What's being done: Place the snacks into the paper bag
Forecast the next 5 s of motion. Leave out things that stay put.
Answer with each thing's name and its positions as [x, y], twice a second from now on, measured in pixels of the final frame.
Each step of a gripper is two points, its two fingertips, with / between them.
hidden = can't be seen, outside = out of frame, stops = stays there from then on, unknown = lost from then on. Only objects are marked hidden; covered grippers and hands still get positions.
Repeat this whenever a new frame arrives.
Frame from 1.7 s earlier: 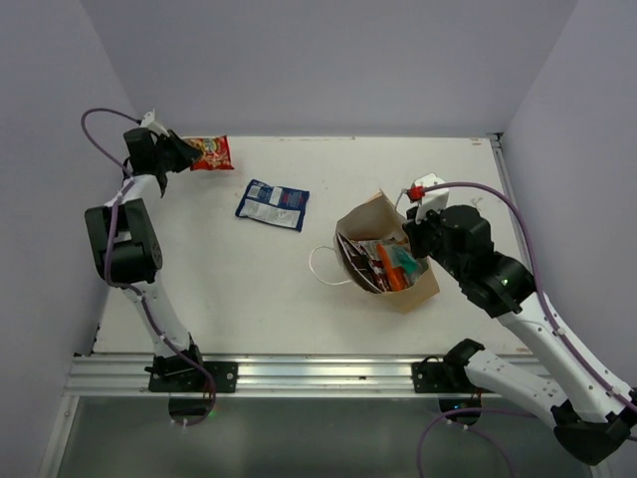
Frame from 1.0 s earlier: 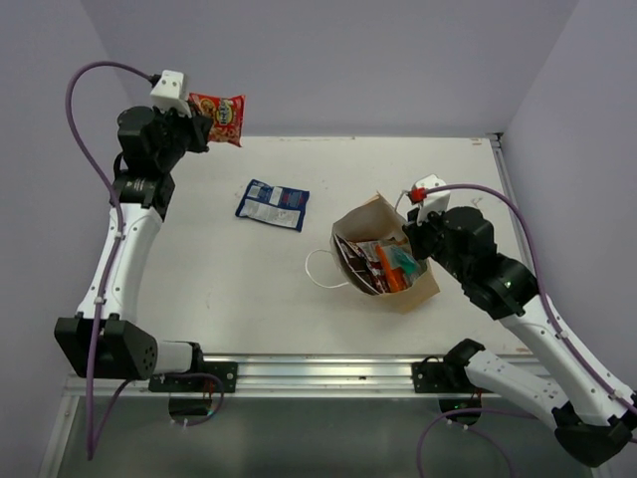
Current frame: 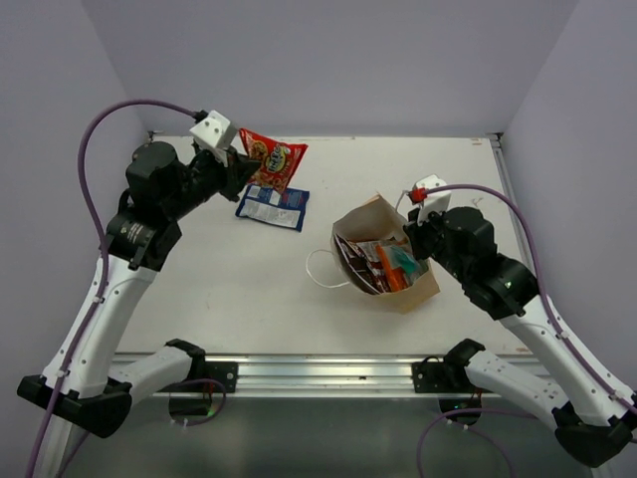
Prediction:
red snack packet: [271, 161] [301, 181] [331, 202] [362, 222] [377, 224] [382, 226] [381, 227] [379, 226] [375, 224] [372, 222] [370, 222]
robot's left gripper: [257, 160]/[259, 161] [316, 192]/[317, 194] [346, 211]/[347, 213] [353, 217]/[354, 219] [366, 220]/[367, 222] [375, 222]/[375, 223] [369, 223]/[372, 227] [366, 220]/[376, 234] [349, 187]/[375, 211] [313, 201]/[346, 216] [308, 231]/[336, 242]

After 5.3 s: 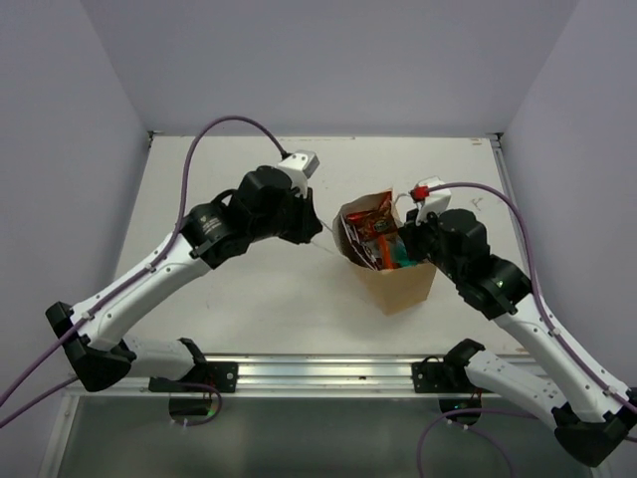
red snack packet: [370, 221] [370, 223] [365, 224] [376, 229] [375, 231] [370, 233] [370, 234] stops
brown paper bag: [385, 253] [365, 258] [364, 255] [374, 255] stops
robot's left gripper: [320, 226]/[320, 226] [335, 196]/[335, 196] [323, 198]/[324, 198] [309, 195]/[334, 203] [266, 169]/[302, 174] [309, 170]/[331, 181] [362, 202]/[375, 213] [362, 219]/[373, 229] [351, 237]/[364, 250] [301, 178]/[333, 193] [242, 187]/[273, 185]

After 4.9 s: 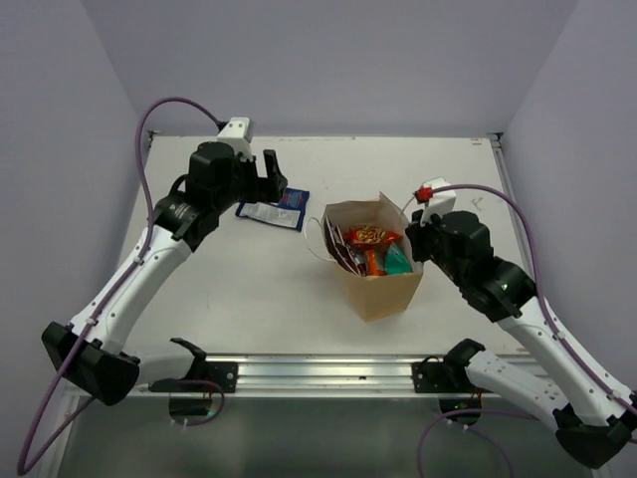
red snack packet: [371, 238] [371, 239] [371, 240] [370, 240] [369, 240] [374, 240] [387, 246] [382, 235] [366, 238] [348, 248] [334, 257]
blue and white snack packet: [273, 205] [273, 205] [273, 205] [273, 206] [276, 208] [275, 222] [272, 208] [271, 197] [271, 200] [271, 232] [272, 266]
brown paper bag: [373, 258] [373, 259] [372, 259] [371, 259] [371, 259] [374, 261] [394, 267] [386, 255] [370, 255] [358, 263] [349, 273]
robot's left gripper: [250, 178]/[285, 181] [234, 192]/[261, 186] [236, 179]/[259, 176] [244, 192]/[262, 191] [253, 201]/[259, 201] [257, 218]/[259, 218] [250, 197]/[252, 196] [241, 189]/[242, 188] [239, 185]/[241, 185] [241, 217]/[243, 217] [242, 254]/[244, 254]
robot's right gripper: [407, 229]/[407, 229] [407, 230]/[407, 230] [404, 232]/[404, 232] [401, 234]/[401, 234] [401, 235]/[401, 235] [407, 235]/[407, 235] [424, 218]/[424, 218] [419, 206]/[419, 206] [392, 220]/[392, 220] [357, 235]/[357, 235] [341, 246]/[341, 246]

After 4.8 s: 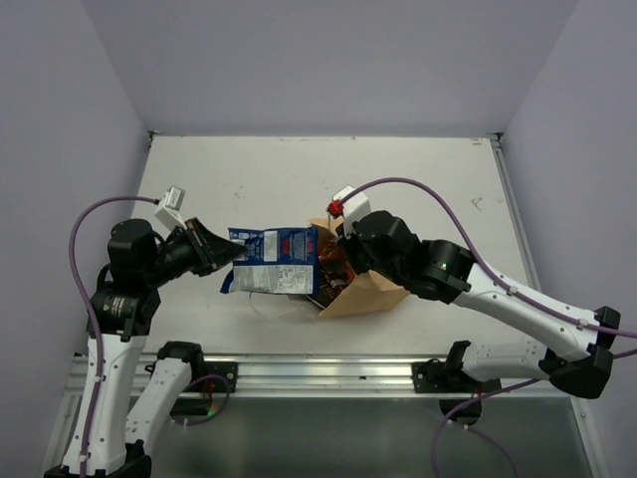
red snack packet: [336, 256] [328, 260] [325, 264] [321, 267] hidden hidden hidden hidden hidden hidden [360, 240]
blue and white snack packet: [272, 261] [272, 277] [275, 273] [270, 270] [275, 276] [284, 275] [295, 272] [294, 266] [311, 264] [318, 239] [293, 188]
brown paper bag: [351, 271] [343, 277] [338, 278] [337, 279] [336, 279] [335, 278] [331, 277] [332, 277] [340, 271] [353, 261] [365, 257]
robot's left gripper: [243, 247]/[245, 247] [243, 266]/[244, 265] [246, 262]/[247, 260] [246, 253]/[247, 251] [250, 265]/[251, 263] [260, 262]/[261, 261] [272, 255]/[272, 253] [280, 245]/[280, 243] [297, 247]/[298, 245] [306, 224]/[307, 223] [268, 167]/[270, 166]
robot's right gripper: [343, 244]/[343, 244] [332, 252]/[332, 252] [325, 255]/[325, 255] [321, 260]/[321, 260] [320, 260]/[320, 260] [323, 256]/[323, 256] [327, 249]/[327, 249] [325, 252]/[325, 252] [342, 241]/[342, 241] [360, 229]/[360, 229] [383, 229]/[383, 229]

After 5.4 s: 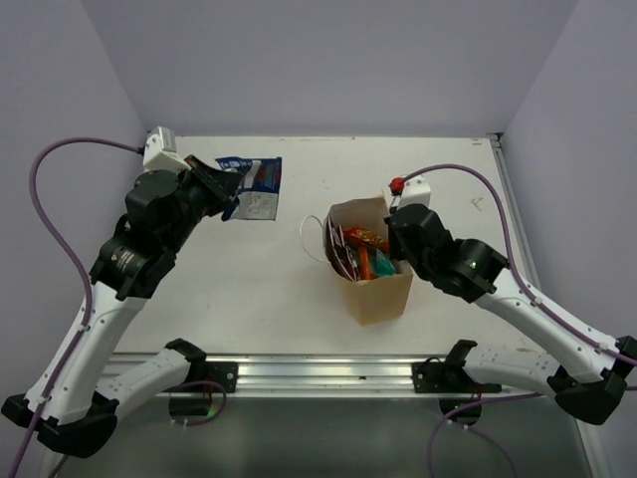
blue and white snack packet: [249, 188] [263, 197] [270, 199] [271, 177] [298, 165] [336, 207] [351, 240] [361, 249] [367, 250] [372, 248] [373, 247]
robot's left gripper: [236, 175]/[238, 174] [247, 183]/[250, 181] [255, 185]/[257, 184] [253, 164]/[255, 163] [280, 145]/[282, 145] [325, 190]/[327, 191] [355, 228]/[357, 230] [368, 235]/[370, 236] [372, 229]/[373, 231] [371, 215]/[378, 227] [371, 197]/[385, 215]
robot's right gripper: [393, 232]/[393, 232] [394, 234]/[394, 234] [400, 234]/[400, 234] [399, 235]/[399, 235] [395, 235]/[395, 235] [394, 235]/[394, 235] [398, 234]/[398, 234] [401, 235]/[401, 235] [410, 231]/[410, 231] [415, 231]/[415, 231] [422, 230]/[422, 230]

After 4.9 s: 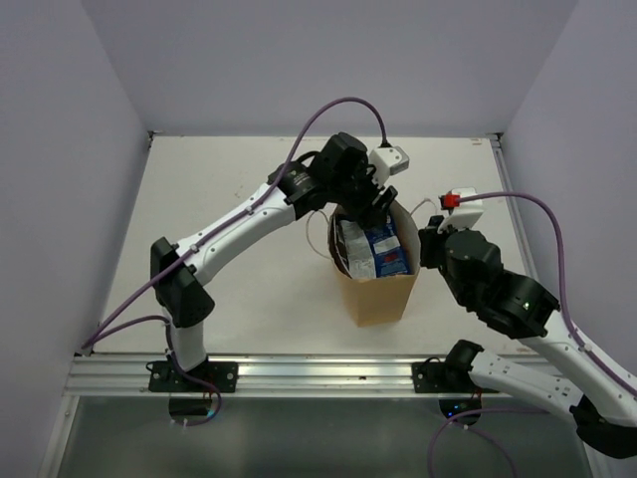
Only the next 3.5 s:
robot's left gripper: [371, 202]/[385, 221] [364, 214]/[371, 220] [366, 219]/[374, 226] [369, 178]/[389, 196] [253, 149]/[298, 165] [155, 217]/[199, 213] [154, 237]/[196, 230] [148, 237]/[190, 227]
robot's right gripper: [421, 230]/[421, 230] [422, 230]/[422, 230] [428, 232]/[428, 232] [452, 229]/[458, 229] [476, 237]/[513, 238] [489, 257]/[529, 260] [470, 259]/[509, 262] [474, 260]/[512, 262]

